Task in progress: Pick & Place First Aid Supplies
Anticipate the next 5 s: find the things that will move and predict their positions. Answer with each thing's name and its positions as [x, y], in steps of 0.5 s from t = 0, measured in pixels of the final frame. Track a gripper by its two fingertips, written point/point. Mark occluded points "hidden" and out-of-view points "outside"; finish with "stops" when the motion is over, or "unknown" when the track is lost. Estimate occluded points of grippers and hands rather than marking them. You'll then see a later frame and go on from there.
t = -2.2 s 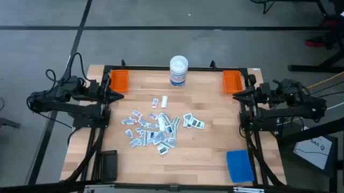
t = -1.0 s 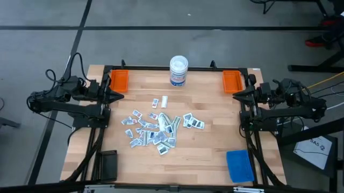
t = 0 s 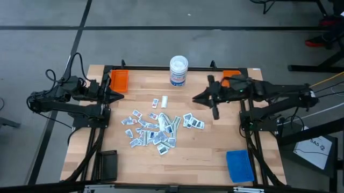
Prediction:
robot's right gripper: [193, 99]/[193, 97] [188, 128]/[188, 126] [191, 143]/[190, 141] [193, 130]/[193, 128] [192, 126]/[193, 120] [192, 126]/[193, 121] [192, 125]/[194, 122] [192, 124]/[193, 123] [190, 127]/[190, 127] [188, 130]/[189, 128] [188, 130]/[189, 127]

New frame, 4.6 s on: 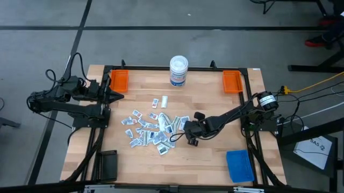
robot's right gripper: [188, 130]/[189, 127] [188, 129]/[189, 128] [188, 129]/[188, 129] [188, 126]/[188, 126] [194, 112]/[194, 112] [205, 92]/[205, 92] [217, 79]/[217, 79] [229, 73]/[229, 73] [231, 76]/[231, 76] [230, 79]/[230, 79] [230, 80]/[231, 79]

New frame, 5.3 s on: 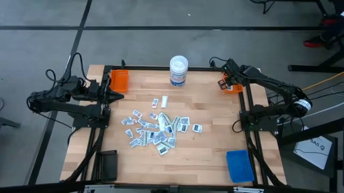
robot's right gripper: [229, 80]/[232, 79] [224, 78]/[228, 76] [215, 80]/[219, 78] [206, 92]/[209, 88] [202, 109]/[205, 104] [198, 126]/[199, 121] [197, 137]/[197, 131] [199, 136]/[200, 131] [199, 134]/[200, 128] [198, 131]/[198, 130] [198, 131]/[198, 131]

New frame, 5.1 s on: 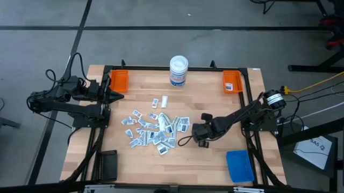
white and blue sachet: hidden hidden hidden [196, 107] hidden hidden hidden hidden hidden hidden [231, 87]
robot's right gripper: [198, 131]/[198, 131] [199, 126]/[199, 126] [198, 118]/[198, 118] [199, 103]/[199, 103] [209, 88]/[209, 88] [224, 75]/[224, 75] [235, 74]/[235, 74] [232, 83]/[232, 83] [231, 84]/[231, 84] [229, 85]/[233, 83] [219, 86]/[223, 84]

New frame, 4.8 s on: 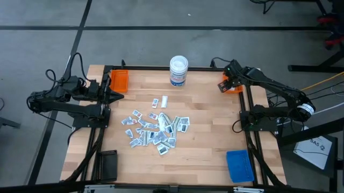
robot's right gripper: [225, 84]/[229, 82] [214, 89]/[217, 87] [203, 98]/[205, 95] [192, 115]/[192, 111] [188, 128]/[188, 125] [183, 137]/[183, 133] [182, 135]/[183, 129] [180, 132]/[181, 127] [180, 129]/[181, 127] [181, 129]/[181, 129] [183, 126]/[183, 126]

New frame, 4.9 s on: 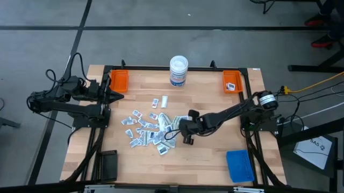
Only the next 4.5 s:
robot's right gripper: [183, 127]/[183, 127] [183, 123]/[183, 123] [185, 111]/[185, 111] [192, 92]/[192, 92] [205, 79]/[205, 79] [219, 74]/[220, 74] [230, 74]/[230, 74] [231, 75]/[232, 74] [228, 77]/[233, 75] [219, 79]/[224, 76]

